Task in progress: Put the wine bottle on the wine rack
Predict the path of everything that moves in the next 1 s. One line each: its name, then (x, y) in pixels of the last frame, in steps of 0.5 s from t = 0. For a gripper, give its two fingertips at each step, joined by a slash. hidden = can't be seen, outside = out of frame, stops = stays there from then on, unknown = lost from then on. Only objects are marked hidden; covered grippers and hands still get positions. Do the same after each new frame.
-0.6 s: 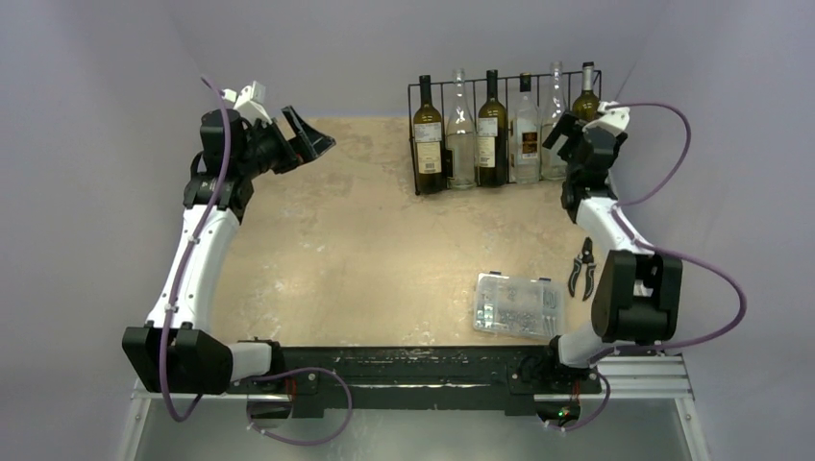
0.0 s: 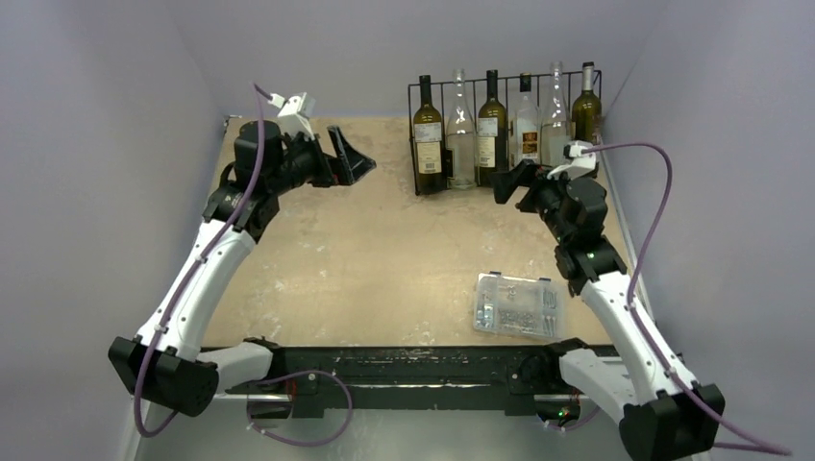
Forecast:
robot's left gripper: (343, 161)/(373, 162) (336, 170)/(371, 186) (260, 209)/(300, 226)
robot's right gripper: (493, 174)/(526, 179) (535, 190)/(571, 195) (564, 207)/(603, 212)

